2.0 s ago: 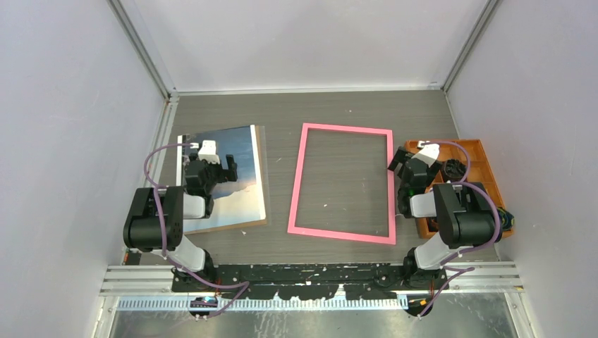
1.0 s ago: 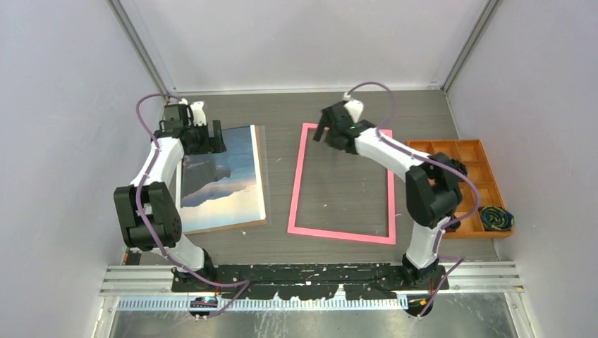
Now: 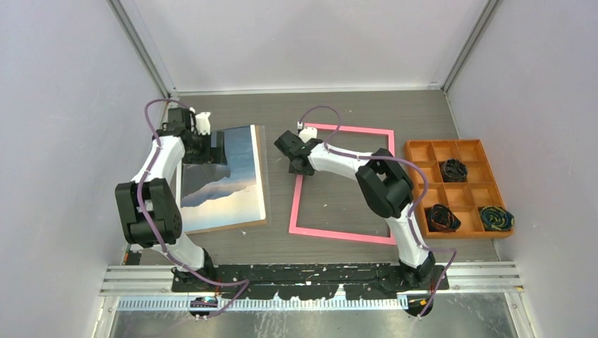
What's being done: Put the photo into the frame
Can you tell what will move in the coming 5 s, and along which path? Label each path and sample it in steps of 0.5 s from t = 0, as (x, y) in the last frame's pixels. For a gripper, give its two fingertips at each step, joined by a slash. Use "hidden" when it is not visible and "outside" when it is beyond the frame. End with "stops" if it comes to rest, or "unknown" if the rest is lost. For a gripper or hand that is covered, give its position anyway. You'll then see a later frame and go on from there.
pink wooden picture frame: (345, 182) (337, 184) (305, 172) (272, 161) (273, 154) (281, 152) (294, 151) (307, 153) (319, 156) (316, 166) (313, 174)
robot's left gripper: (203, 163)/(226, 162) (205, 168)/(227, 168) (211, 168)/(232, 167) (214, 165)/(235, 164) (222, 156)/(243, 157) (246, 136)/(268, 145) (264, 142)/(286, 154) (260, 149)/(282, 163) (254, 157)/(274, 173) (245, 165)/(261, 182) (245, 160)/(261, 176)
robot's right gripper: (298, 170)/(306, 171) (291, 168)/(296, 169) (260, 142)/(265, 144) (242, 123)/(246, 126) (251, 114)/(253, 118) (260, 111)/(267, 121) (281, 112)/(291, 120) (312, 130)/(326, 133) (339, 141)/(350, 141) (352, 170)/(359, 169) (360, 176)/(366, 175)

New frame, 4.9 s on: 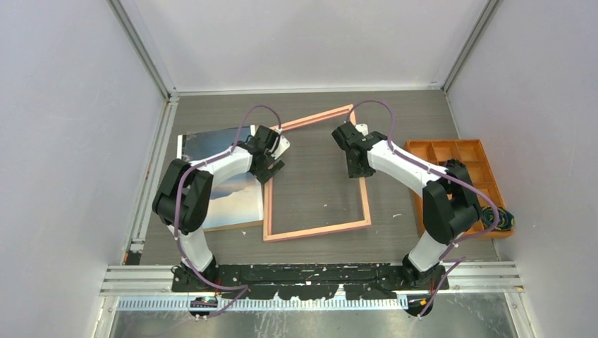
robot's left gripper: (245, 160)/(261, 177) (245, 159)/(260, 176) (245, 158)/(261, 176) (256, 154)/(270, 172) (242, 139)/(260, 154) (151, 157)/(172, 159) (152, 169)/(168, 171) (155, 170)/(171, 172) (156, 164)/(170, 170) stops
robot's right gripper: (360, 175)/(366, 175) (359, 183)/(365, 182) (354, 178)/(370, 178) (353, 157)/(380, 163) (316, 144)/(341, 150) (245, 156)/(269, 159) (248, 160)/(271, 165) (248, 159)/(270, 166) (242, 158)/(262, 168) (242, 157)/(258, 169) (235, 145)/(249, 158)

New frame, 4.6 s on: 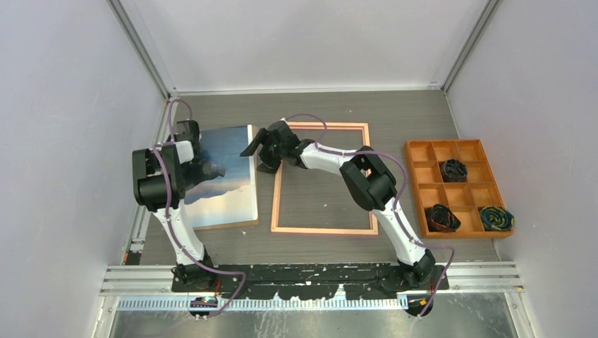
clear plastic sheet: (217, 176) (217, 176) (217, 176) (218, 176) (218, 176) (217, 175) (214, 172) (212, 170) (279, 168) (304, 177) (305, 183)
robot's left gripper: (157, 163)/(170, 170) (159, 163)/(171, 170) (160, 162)/(171, 169) (164, 160)/(175, 168) (165, 160)/(175, 168) (166, 160)/(175, 167) (166, 160)/(175, 167) (162, 158)/(174, 167) (178, 149)/(192, 160) (227, 153)/(237, 167) (234, 156)/(242, 169)
robot's right gripper: (242, 156)/(257, 168) (237, 147)/(254, 160) (247, 154)/(269, 162) (245, 150)/(266, 157) (241, 150)/(260, 157) (241, 146)/(259, 155) (225, 136)/(240, 146) (241, 152)/(242, 152) (305, 139)/(305, 139) (336, 158)/(338, 159) (337, 174)/(354, 185)

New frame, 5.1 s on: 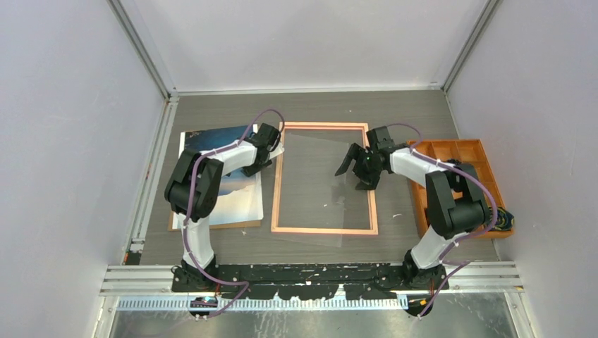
clear plastic sheet: (305, 184) (304, 185) (303, 184) (301, 180) (300, 177) (301, 174) (312, 174) (319, 173) (322, 172) (322, 171) (315, 173)
robot's left gripper: (234, 155)/(242, 169) (234, 155)/(242, 169) (235, 155)/(242, 169) (235, 156)/(242, 169) (235, 156)/(242, 169) (238, 157)/(245, 170) (238, 143)/(249, 156) (251, 155)/(262, 166) (257, 155)/(267, 166) (257, 156)/(268, 167) (253, 151)/(263, 161)
robot's right gripper: (337, 175)/(355, 187) (331, 197)/(350, 209) (324, 196)/(339, 210) (320, 187)/(328, 201) (313, 180)/(316, 190) (313, 179)/(313, 180) (342, 172)/(342, 172) (348, 176)/(348, 176) (356, 171)/(356, 171) (350, 171)/(350, 171) (340, 185)/(340, 185)

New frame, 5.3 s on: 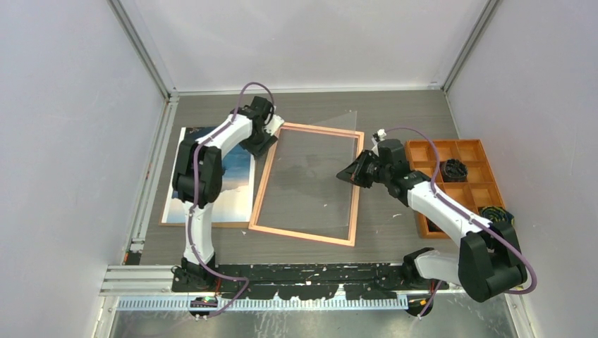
robot's left gripper: (246, 149)/(257, 158) (240, 152)/(252, 160) (229, 149)/(241, 156) (227, 148)/(239, 155) (231, 153)/(243, 160) (233, 153)/(245, 161) (234, 153)/(246, 161) (235, 153)/(247, 161) (237, 153)/(248, 161) (239, 156)/(251, 164) (241, 156)/(253, 165)
robot's right gripper: (339, 175)/(339, 176) (333, 168)/(333, 168) (330, 158)/(330, 158) (331, 167)/(331, 167) (334, 171)/(334, 171) (335, 175)/(335, 175) (336, 177)/(336, 177) (338, 178)/(338, 178) (341, 182)/(341, 182) (337, 177)/(337, 177) (335, 167)/(335, 167)

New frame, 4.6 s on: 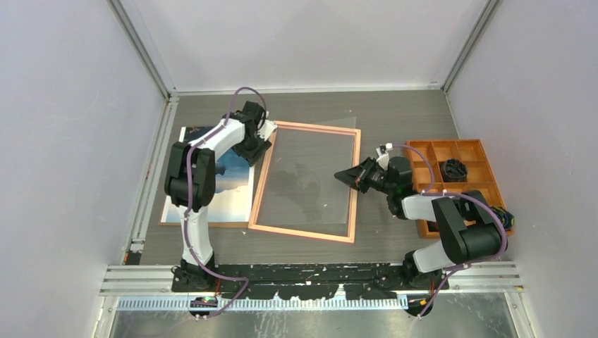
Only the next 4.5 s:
robot's left gripper: (241, 156)/(252, 165) (242, 156)/(253, 165) (242, 156)/(253, 165) (242, 154)/(253, 163) (228, 145)/(241, 152) (231, 149)/(243, 156) (237, 153)/(249, 161) stops
robot's right gripper: (336, 174)/(336, 174) (335, 167)/(335, 167) (335, 169)/(335, 169) (334, 163)/(334, 163) (334, 158)/(334, 158) (334, 169)/(334, 169) (335, 173)/(335, 173) (336, 176)/(336, 176) stops

